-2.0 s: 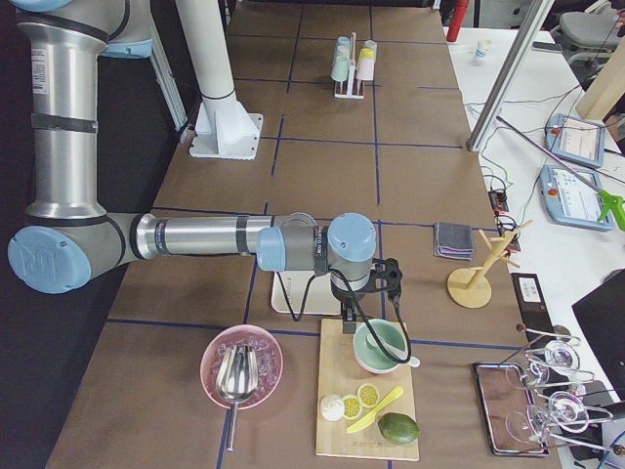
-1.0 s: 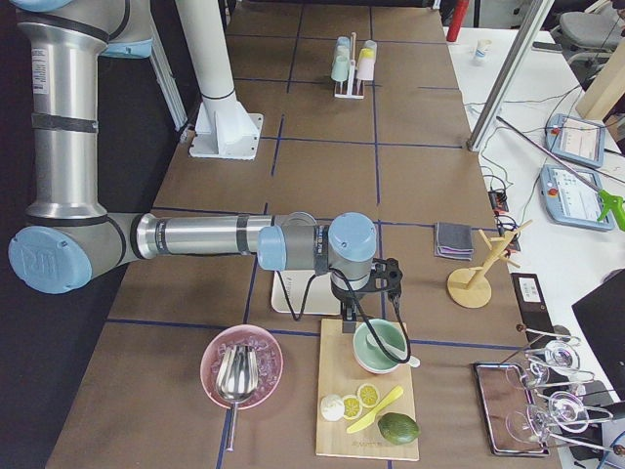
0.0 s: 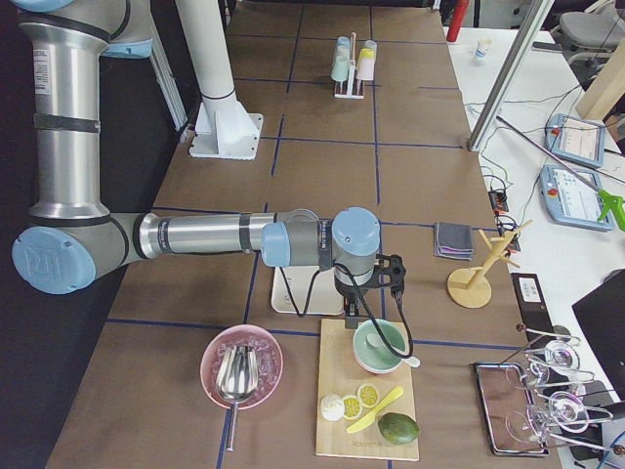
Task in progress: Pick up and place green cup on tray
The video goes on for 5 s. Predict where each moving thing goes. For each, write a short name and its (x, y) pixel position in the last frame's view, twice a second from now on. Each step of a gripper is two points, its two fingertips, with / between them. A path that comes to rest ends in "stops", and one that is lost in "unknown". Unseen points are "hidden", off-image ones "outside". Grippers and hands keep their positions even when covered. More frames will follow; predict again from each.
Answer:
robot's right gripper: (351, 286)/(351, 320) (353, 274)/(353, 306) (343, 266)/(340, 297) (330, 264)/(327, 292) (317, 279)/(313, 307) (311, 292)/(306, 319) (308, 298)/(303, 320) (304, 306)/(301, 320) (304, 308)/(301, 320) (302, 312)/(301, 316) (304, 307)/(303, 309)

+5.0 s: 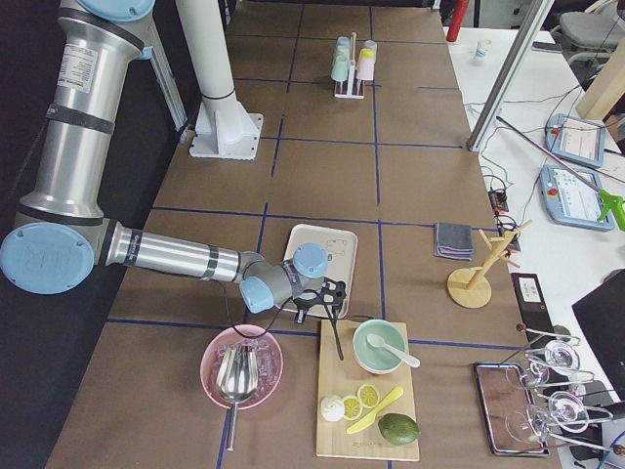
cream rectangular tray: (318, 271) (329, 230) (340, 189) (344, 160) (339, 149) (334, 138) stops
robot's right gripper: (304, 306)/(304, 308) (312, 273)/(312, 275) (333, 227)/(332, 228) (339, 181)/(338, 183) (329, 163)/(329, 164) (326, 158)/(326, 159) (325, 156)/(325, 162) (333, 140)/(332, 160) (348, 131)/(345, 153) (354, 155)/(352, 178) (351, 186)/(352, 209)

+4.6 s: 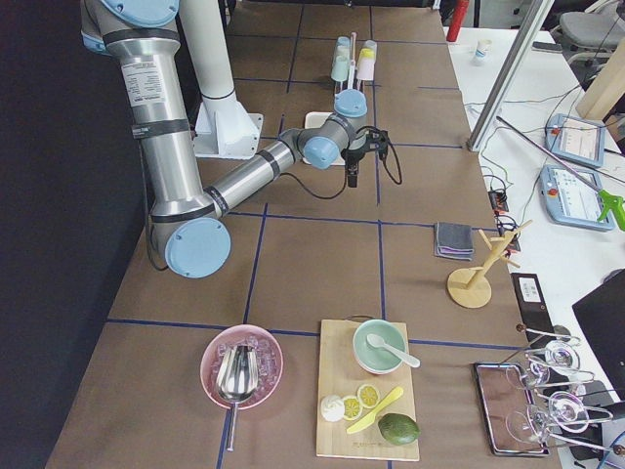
robot's left gripper: outside outside (354, 12)/(338, 15) (346, 33)/(333, 29) (340, 48)/(329, 39) (340, 60)/(330, 49) (341, 66)/(331, 55) (342, 68)/(332, 57) (346, 65)/(335, 54) stops
robot's right gripper: (354, 162)/(353, 185) (350, 191)/(352, 214) (348, 210)/(351, 234) (346, 215)/(349, 239) stops

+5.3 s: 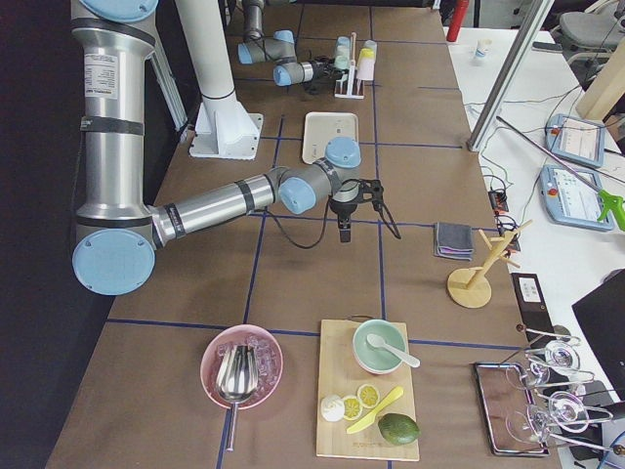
light green cup: (340, 68) (340, 68) (340, 67) (341, 65) (342, 63) (342, 60) (344, 56) (345, 51) (347, 44) (350, 34) (351, 15)
robot's left gripper: (347, 63)/(337, 53) (346, 63)/(337, 53) (346, 62)/(338, 54) (347, 61)/(339, 53) (348, 58)/(340, 51) (348, 54)/(340, 47) (349, 51)/(341, 45) (351, 47)/(343, 41) (355, 36)/(346, 31) (357, 25)/(348, 22) (359, 4)/(349, 5)

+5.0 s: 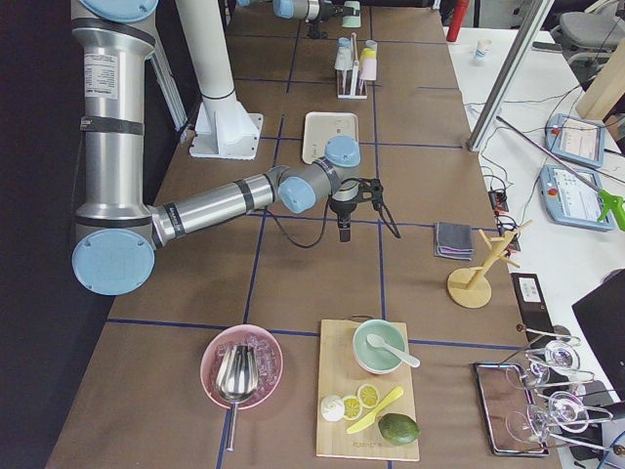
light green cup: (352, 15) (350, 20) (350, 33) (350, 51) (350, 70) (350, 84) (348, 104) (345, 110) (344, 115) (344, 119) (344, 121)
robot's left gripper: (359, 4)/(349, 5) (357, 7)/(346, 18) (357, 22)/(347, 38) (357, 40)/(348, 55) (355, 65)/(346, 77) (353, 81)/(343, 91) (352, 99)/(342, 107) (350, 107)/(339, 113) (348, 110)/(337, 116) (348, 114)/(338, 121) (349, 115)/(338, 123)

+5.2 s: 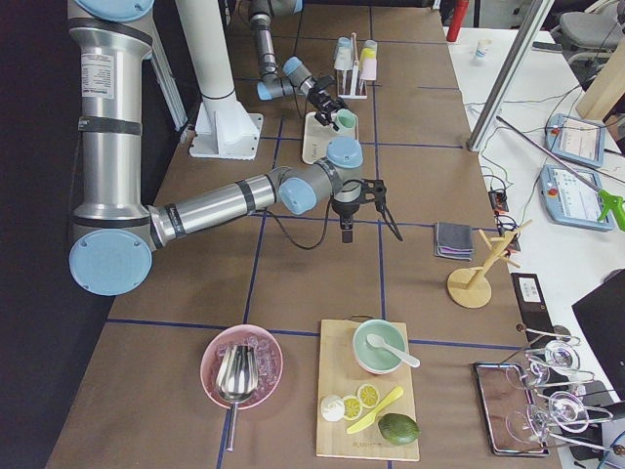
robot's left gripper: (349, 115)/(338, 123) (348, 115)/(338, 123) (349, 114)/(337, 123) (349, 114)/(336, 123) (349, 111)/(335, 122) (350, 100)/(334, 111) (360, 65)/(345, 78) (390, 31)/(377, 43) outside outside outside
robot's right gripper: (345, 216)/(347, 241) (345, 216)/(347, 241) (345, 216)/(347, 241) (345, 216)/(347, 241) (345, 216)/(347, 241) (345, 215)/(347, 240) (347, 215)/(348, 240) (351, 214)/(352, 241) (359, 227)/(361, 256) (361, 262)/(366, 294) (348, 292)/(354, 327)

